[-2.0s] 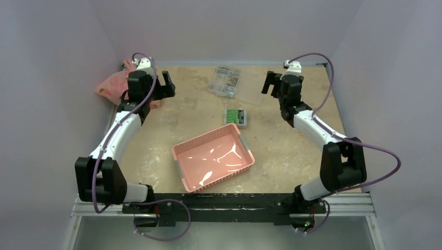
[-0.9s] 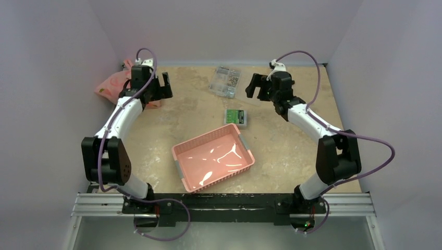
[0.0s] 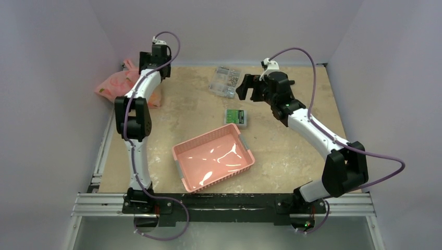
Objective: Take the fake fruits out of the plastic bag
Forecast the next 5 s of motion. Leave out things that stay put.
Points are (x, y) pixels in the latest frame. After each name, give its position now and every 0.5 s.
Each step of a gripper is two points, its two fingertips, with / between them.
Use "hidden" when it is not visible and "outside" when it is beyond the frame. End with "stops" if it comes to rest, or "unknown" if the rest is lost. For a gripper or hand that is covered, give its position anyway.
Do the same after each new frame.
pink plastic bag: (128, 87) (128, 87) (139, 85) (152, 83) (164, 81) (185, 109) (186, 111) (187, 112) stops
robot's left gripper: (143, 71)/(161, 73) (146, 71)/(158, 73) (151, 75)/(153, 75) (166, 68)/(166, 68) (167, 48)/(167, 48) (159, 94)/(160, 94) (163, 103)/(163, 103) (163, 104)/(169, 104) (173, 102)/(180, 104) (187, 106)/(195, 108) (190, 106)/(198, 108)
robot's right gripper: (237, 90)/(255, 89) (235, 89)/(253, 88) (235, 89)/(253, 88) (236, 90)/(254, 89) (235, 90)/(253, 89) (215, 101)/(233, 96) (195, 105)/(209, 102) (188, 94)/(202, 93) (195, 98)/(205, 99) (199, 97)/(206, 97) (200, 99)/(207, 99)

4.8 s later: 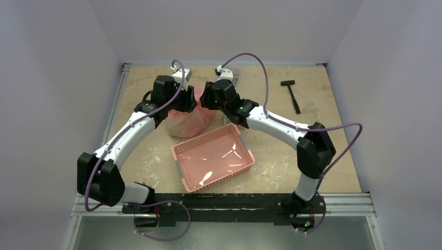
robot's left gripper: (189, 102)/(197, 104) (195, 112)/(196, 112) (197, 111)/(197, 111) (196, 110)/(196, 110) (184, 105)/(185, 105) (179, 103)/(179, 103) (181, 103)/(182, 104) (182, 102)/(188, 104) (185, 98)/(193, 102) (181, 97)/(188, 100) (173, 100)/(174, 100)
robot's right gripper: (201, 99)/(207, 99) (199, 99)/(207, 100) (199, 104)/(207, 104) (203, 104)/(205, 103) (211, 89)/(211, 89) (215, 89)/(219, 89) (207, 96)/(217, 97) (208, 98)/(210, 98) (201, 98)/(201, 98) (197, 101)/(198, 101) (197, 101)/(197, 100)

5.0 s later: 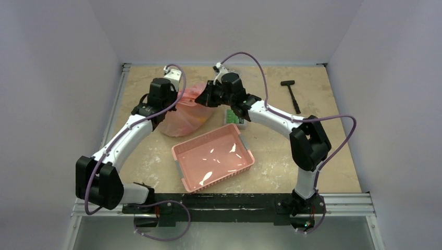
robot's left gripper: (171, 99)/(171, 99) (165, 95)/(166, 95) (167, 95)/(168, 95) (167, 95)/(168, 95) (169, 98)/(169, 98) (171, 99)/(171, 99) (163, 99)/(173, 99) (174, 98)/(193, 102) (169, 91)/(185, 92) (167, 90)/(168, 90) (124, 89)/(125, 89)
robot's right gripper: (196, 100)/(197, 100) (208, 95)/(208, 95) (209, 87)/(220, 85) (206, 117)/(214, 102) (202, 111)/(207, 96) (197, 98)/(198, 98) (202, 95)/(203, 94) (197, 97)/(197, 97) (198, 95)/(198, 94) (198, 97)/(198, 96) (189, 60)/(189, 60)

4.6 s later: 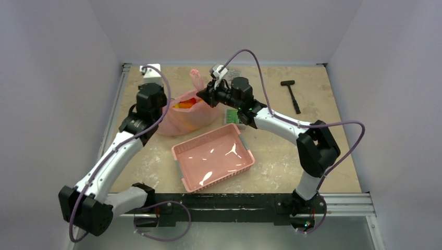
pink plastic bag: (186, 111) (182, 112) (177, 114) (173, 115) stops
yellow banana: hidden hidden hidden (170, 128) (167, 127) (164, 126) (164, 125) (166, 126) (166, 126) (166, 123) (166, 119)
round orange fruit: (198, 102) hidden hidden hidden hidden (182, 106) (183, 106) (184, 106) (184, 107) (184, 105) (184, 109)
red-orange mango: (186, 104) hidden hidden hidden hidden (177, 112) (177, 111) (179, 113) (180, 113) (182, 114) hidden
robot's left gripper: (155, 89)/(156, 89) (125, 91)/(126, 91) (143, 118)/(144, 118) (154, 127)/(155, 126) (153, 130)/(153, 130) (142, 138)/(145, 135) (117, 115)/(140, 111) (155, 89)/(178, 96) (164, 100)/(180, 107) (157, 82)/(158, 82) (148, 94)/(170, 98)
robot's right gripper: (197, 93)/(198, 93) (184, 56)/(184, 56) (185, 69)/(192, 70) (189, 92)/(206, 95) (179, 112)/(180, 112) (186, 108)/(186, 108) (190, 109)/(190, 109) (192, 111)/(192, 112) (192, 112)/(192, 112) (195, 121)/(195, 121) (192, 120)/(195, 120)

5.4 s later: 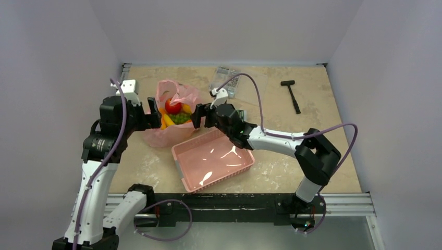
yellow banana: (168, 120) (169, 121) (169, 121) (171, 122) (172, 124) (174, 126) stops
robot's left gripper: (137, 116)/(161, 114) (146, 130)/(158, 128) (147, 132)/(150, 132) (154, 134)/(158, 134) (146, 138)/(162, 137) (162, 109)/(176, 113) (183, 100)/(191, 101) (181, 112)/(190, 112) (172, 116)/(183, 113) (161, 127)/(177, 120) (169, 126)/(175, 122)
robot's right gripper: (190, 116)/(207, 111) (192, 97)/(193, 96) (208, 95)/(209, 95) (211, 107)/(227, 102) (203, 111)/(220, 101) (207, 93)/(211, 90) (204, 92)/(205, 91) (204, 91)/(204, 90) (205, 94)/(206, 94) stops

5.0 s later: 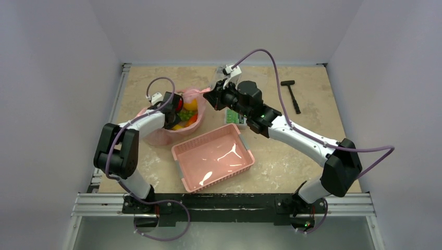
yellow banana: (176, 126) (182, 120) (176, 118) (178, 120) (186, 131) (192, 147) (198, 162) (196, 168) stops
robot's left gripper: (169, 126)/(174, 122) (169, 113)/(174, 110) (161, 111)/(167, 108) (159, 116)/(163, 110) (186, 133)/(191, 129) (193, 149)/(199, 149) (198, 157)/(204, 158) (192, 163)/(199, 164) (185, 159)/(199, 161) (181, 129)/(194, 129) (179, 112)/(190, 110)

